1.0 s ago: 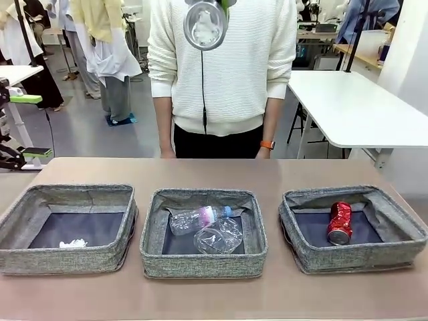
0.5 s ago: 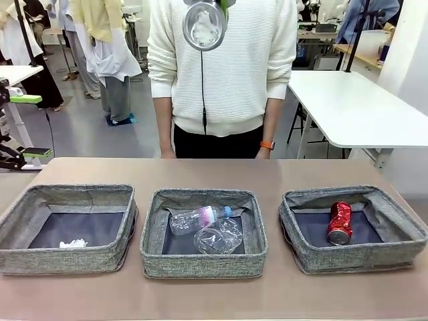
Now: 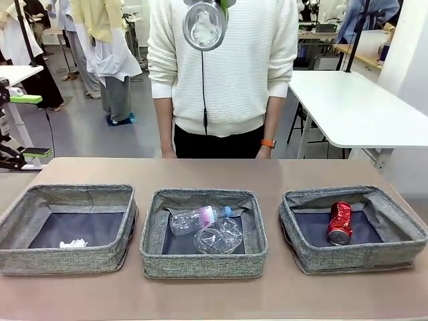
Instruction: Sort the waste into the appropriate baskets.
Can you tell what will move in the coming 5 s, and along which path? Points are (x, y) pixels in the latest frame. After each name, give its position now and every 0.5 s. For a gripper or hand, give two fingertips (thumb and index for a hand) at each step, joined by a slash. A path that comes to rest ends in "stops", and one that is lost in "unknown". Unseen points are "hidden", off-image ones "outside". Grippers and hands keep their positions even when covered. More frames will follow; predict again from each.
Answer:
black and silver soda can: (206, 18) (206, 18) (206, 18) (230, 23) (255, 28) (340, 114) (362, 204) (339, 208) (342, 208) (359, 213) (353, 193)
hand on the right: (257, 166)/(261, 177) (273, 160)/(289, 172) (289, 153)/(317, 167) (286, 155)/(315, 170) (284, 156)/(312, 173) (284, 157)/(313, 174) (284, 158)/(313, 176) stops
robot's right gripper: (221, 30)/(202, 29) (221, 30)/(202, 29) (221, 30)/(202, 29) (221, 30)/(202, 29) (254, 39)/(236, 38) (384, 104)/(366, 99) (369, 220)/(356, 212) (345, 220)/(334, 212) (345, 220)/(334, 213) (369, 220)/(357, 217) (360, 199)/(349, 194)

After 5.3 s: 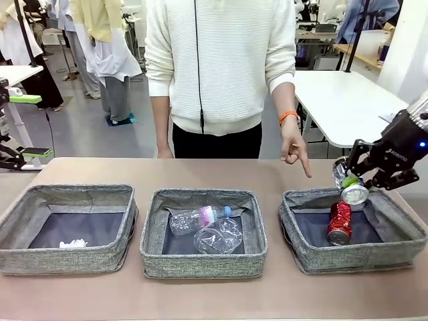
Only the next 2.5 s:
black and silver soda can: (350, 181) (320, 221) (308, 224) stops
crushed red soda can: (340, 223) (351, 225) (362, 227) stops
hand on the left: (172, 167)/(167, 178) (171, 167)/(166, 178) (167, 168)/(162, 179) (159, 169)/(155, 180) stops
hand on the right: (282, 160)/(310, 177) (281, 159)/(309, 177) (261, 154)/(279, 166) (237, 155)/(241, 162) (244, 166)/(248, 177) (245, 165)/(249, 177)
robot's right gripper: (366, 195)/(341, 181) (367, 184)/(339, 166) (365, 198)/(333, 174) (402, 212)/(392, 164) (407, 213)/(395, 162) (409, 214)/(397, 162)

